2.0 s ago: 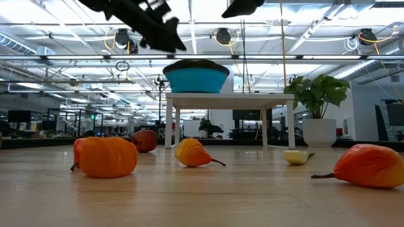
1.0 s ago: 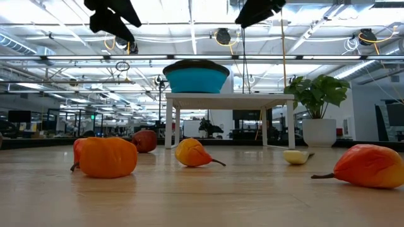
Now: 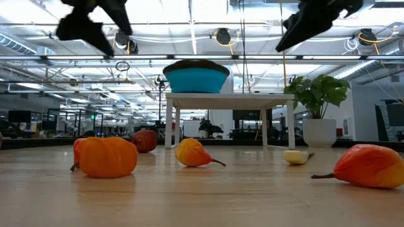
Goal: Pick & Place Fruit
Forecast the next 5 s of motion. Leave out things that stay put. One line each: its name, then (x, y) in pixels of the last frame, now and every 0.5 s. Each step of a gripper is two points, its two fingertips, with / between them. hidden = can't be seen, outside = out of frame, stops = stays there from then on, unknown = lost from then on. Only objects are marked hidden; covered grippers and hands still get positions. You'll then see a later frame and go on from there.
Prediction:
dark red round fruit: (0, 140) (0, 140) (0, 140) (0, 140) (0, 140) hidden hidden (16, 123) (92, 39) (139, 0) hidden
robot's left gripper: (116, 56)/(131, 35) outside/(15, 52) outside outside outside outside outside outside (113, 50)/(121, 29) (149, 5)/outside outside
robot's right gripper: (281, 48)/(278, 50) (307, 39)/(307, 40) stops

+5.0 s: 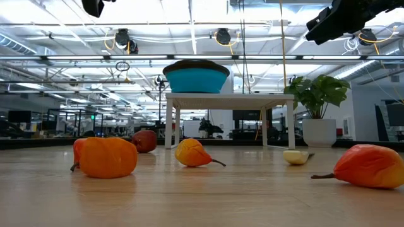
dark red round fruit: hidden hidden (180, 9) (185, 17) (199, 33) (199, 45) hidden hidden hidden hidden hidden
robot's left gripper: outside outside (181, 12)/outside (187, 18)/(195, 8) (205, 36)/(213, 33) (200, 49)/(208, 47) (197, 60)/(205, 59) (191, 69)/(200, 68) (189, 71)/(201, 70) (188, 27)/(201, 17) (188, 26)/(200, 14)
robot's right gripper: (308, 38)/(308, 38) (308, 38)/(308, 38) (307, 38)/(307, 38) (300, 42)/(300, 43) (299, 37)/(299, 37) (309, 38)/(309, 38) (313, 42)/(312, 42) (313, 43)/(313, 43) (313, 42)/(313, 43) (312, 39)/(312, 39) (314, 37)/(314, 38)

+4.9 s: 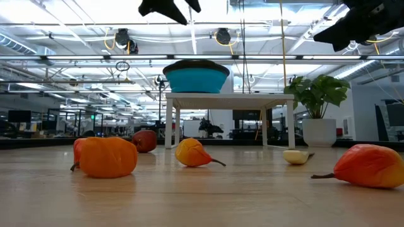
red apple: (144, 141) (144, 141) (144, 141) (144, 141) (144, 141) (144, 141) (144, 141) (144, 141) (151, 120) (160, 89) hidden
robot's left gripper: (188, 25)/(200, 13) (191, 35)/(203, 23) (171, 58)/(183, 51) (147, 95)/(160, 96) (132, 99)/(161, 103) (130, 116)/(158, 123) (129, 143)/(156, 151) (132, 147)/(156, 152) (135, 142)/(149, 143) (193, 51)/(205, 35) outside
robot's right gripper: (314, 39)/(314, 39) (323, 42)/(323, 42) (327, 40)/(327, 40) (328, 40)/(327, 40) (328, 40)/(327, 41) (328, 40)/(327, 41) (328, 41)/(328, 41) (324, 44)/(324, 44) stops

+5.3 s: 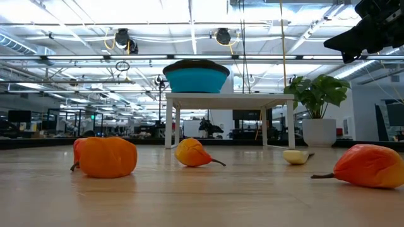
red apple: hidden hidden hidden hidden hidden hidden (196, 22) (185, 37) (180, 50) (183, 59) hidden
robot's left gripper: outside outside outside outside outside (212, 24)/(221, 9) (195, 28)/(204, 20) (182, 44)/(192, 39) (179, 59)/(188, 57) (186, 68)/(194, 65) (187, 67)/(195, 64)

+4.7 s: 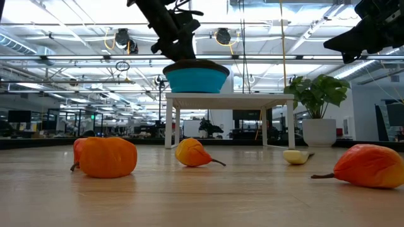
robot's left gripper: (187, 66)/(196, 64) (183, 70)/(191, 68) (183, 63)/(192, 61) (187, 25)/(199, 11) (160, 25)/(184, 4) (116, 61)/(152, 56) (91, 101)/(127, 105) (83, 143)/(119, 148) (93, 157)/(125, 158) (103, 158)/(118, 158) (138, 96)/(150, 91)

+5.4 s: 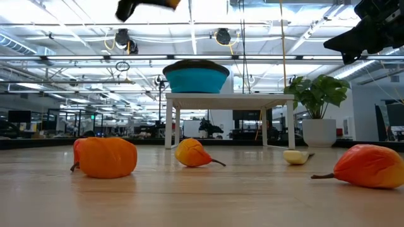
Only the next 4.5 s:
small orange fruit piece: (173, 2) hidden hidden hidden hidden (193, 24) (190, 42) hidden hidden hidden
robot's left gripper: (178, 7)/outside outside outside outside outside (198, 20)/(202, 12) (191, 46)/(197, 42) (180, 69)/(185, 68) (179, 70)/(185, 68) (178, 65)/(187, 62)

